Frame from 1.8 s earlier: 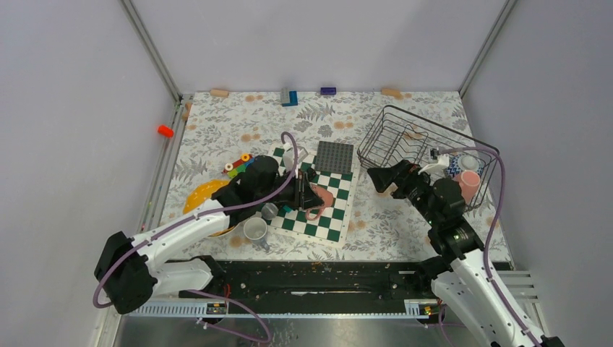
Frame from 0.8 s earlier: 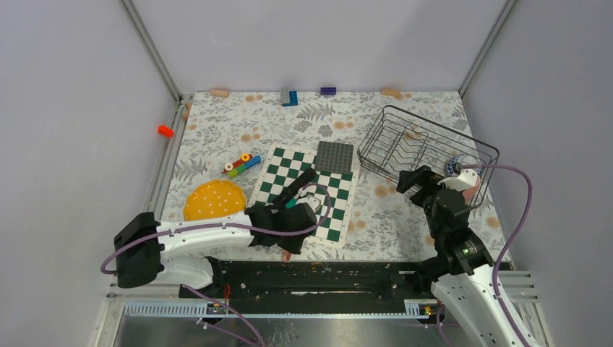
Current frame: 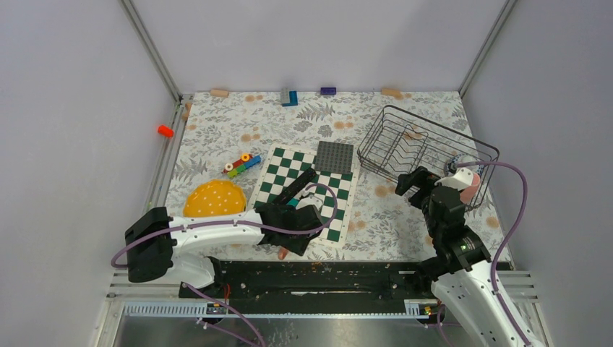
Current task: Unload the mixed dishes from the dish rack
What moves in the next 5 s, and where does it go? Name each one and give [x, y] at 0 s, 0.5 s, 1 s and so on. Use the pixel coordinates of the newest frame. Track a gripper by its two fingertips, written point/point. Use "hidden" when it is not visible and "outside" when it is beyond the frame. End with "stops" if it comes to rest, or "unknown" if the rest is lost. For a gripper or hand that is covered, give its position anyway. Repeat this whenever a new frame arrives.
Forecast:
large pink mug with cream interior: [468, 186] [468, 186] [468, 186] [468, 186] hidden [460, 190] [459, 190] [459, 189] [458, 189] [458, 188] [456, 184]
robot's left gripper: [290, 241]/[301, 247] [286, 230]/[311, 244] [283, 201]/[310, 213] [280, 166]/[307, 171] [279, 172]/[304, 180] [281, 172]/[305, 181] [285, 175]/[309, 184] [285, 175]/[309, 184] [287, 176]/[310, 185] stops
robot's right gripper: [401, 175]/[426, 187] [401, 175]/[427, 187] [400, 175]/[426, 186] [425, 170]/[454, 185] [452, 172]/[478, 191] [455, 179]/[478, 199] [456, 177]/[476, 195] [456, 179]/[474, 197] [456, 178]/[474, 197] [457, 175]/[474, 195] [461, 170]/[479, 192]

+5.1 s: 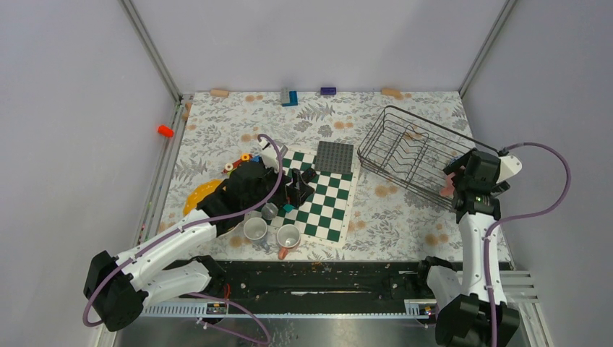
large pink mug with cream interior: [455, 183] [423, 165] [387, 165] [362, 174] [346, 181] [341, 183] [339, 184] [333, 188] [325, 199] [342, 221] [359, 232]
robot's left gripper: [292, 179]/[314, 189] [302, 180]/[321, 190] [322, 177]/[336, 184] [331, 180]/[340, 189] [331, 182]/[340, 191] [336, 186]/[344, 194] [345, 191]/[345, 192] [338, 193]/[339, 194] [322, 197]/[323, 198] [353, 229]/[353, 231] [367, 242]/[367, 244]
robot's right gripper: [456, 168]/[475, 189] [420, 154]/[435, 170] [386, 156]/[393, 166] [354, 167]/[358, 173] [342, 175]/[345, 179] [338, 178]/[341, 182] [338, 177]/[341, 180] [343, 178]/[349, 179] [370, 167]/[387, 171] [393, 169]/[416, 178] [415, 173]/[441, 187]

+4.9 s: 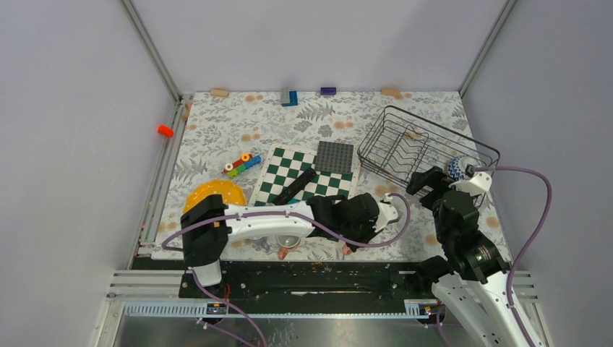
robot's left gripper: [365, 242]/[366, 244] [365, 243]/[366, 245] [365, 236]/[374, 252] [369, 228]/[382, 256] [337, 182]/[355, 203] [300, 147]/[320, 155] [296, 141]/[312, 145] stops
robot's right gripper: [414, 173]/[440, 186] [421, 173]/[446, 188] [421, 173]/[447, 188] [421, 173]/[447, 188] [425, 170]/[453, 186] [446, 151]/[473, 168] [455, 153]/[480, 167] [456, 159]/[477, 169] [456, 160]/[472, 167] [453, 158]/[464, 163] [453, 157]/[469, 164]

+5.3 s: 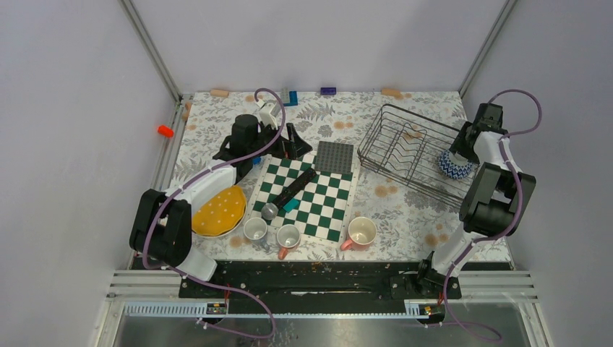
blue patterned bowl with red interior: [456, 163] [457, 162] [455, 162] [455, 162] [455, 161] [455, 159] [454, 163] [453, 160] [446, 154] [431, 144] [415, 137]
robot's left gripper: [293, 143]/[311, 147] [293, 144]/[311, 147] [294, 144]/[312, 147] [294, 144]/[312, 147] [295, 145]/[312, 148] [295, 144]/[312, 148] [297, 145]/[313, 148] [299, 147]/[315, 149] [304, 146]/[317, 148] [321, 140]/[333, 144] [359, 133]/[370, 137]
robot's right gripper: [455, 153]/[469, 160] [455, 152]/[470, 159] [450, 153]/[467, 162] [449, 151]/[466, 158] [450, 151]/[466, 158] [451, 150]/[465, 156] [452, 153]/[466, 159] [452, 151]/[465, 158] [449, 145]/[463, 154] [436, 140]/[447, 148] [423, 134]/[432, 142]

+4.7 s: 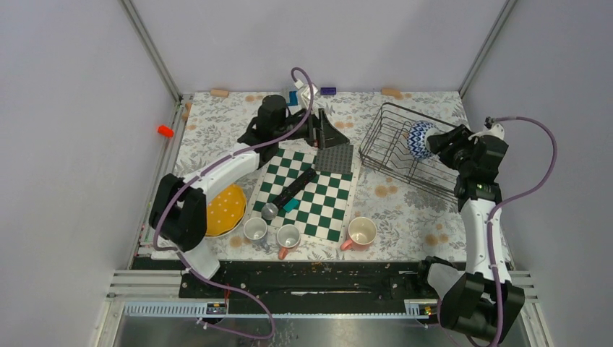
blue patterned bowl with red interior: [422, 140] [408, 134] [398, 137] [393, 142] [379, 144] [361, 157] [346, 159] [341, 162] [343, 163] [354, 159] [374, 177]
robot's left gripper: [338, 135]/[349, 140] [374, 133]/[384, 136] [399, 141]/[404, 143] [400, 140]/[400, 140] [383, 157]/[383, 158] [354, 178]/[354, 179] [337, 175]/[337, 176] [334, 177]/[333, 178] [340, 168]/[329, 187] [337, 165]/[333, 196] [269, 134]/[300, 141]
robot's right gripper: [430, 137]/[440, 145] [417, 134]/[424, 141] [407, 137]/[412, 144] [405, 139]/[409, 145] [406, 142]/[418, 153] [402, 149]/[416, 161] [373, 157]/[389, 161] [354, 160]/[368, 161] [358, 165]/[358, 165] [371, 160]/[371, 160] [392, 186]/[392, 186]

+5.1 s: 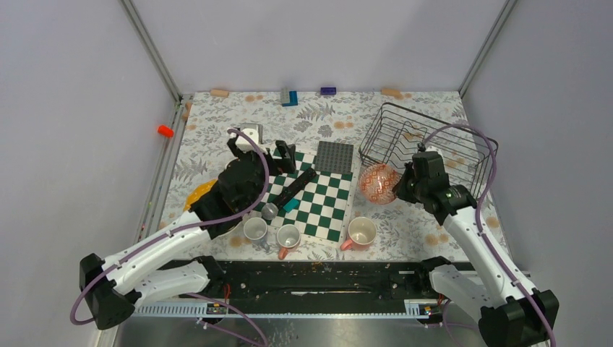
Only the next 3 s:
blue patterned bowl with red interior: [379, 183] [392, 199] [400, 220] [396, 229] stops
robot's left gripper: [263, 143]/[293, 144] [247, 164]/[275, 159] [241, 167]/[269, 161] [239, 167]/[267, 160] [237, 169]/[265, 161] [237, 170]/[265, 162] [235, 177]/[263, 168]
robot's right gripper: [395, 189]/[395, 189] [406, 208]/[406, 208] [413, 233]/[413, 233] [407, 243]/[408, 243] [401, 239]/[411, 249] [407, 212]/[429, 230] [418, 186]/[441, 203]

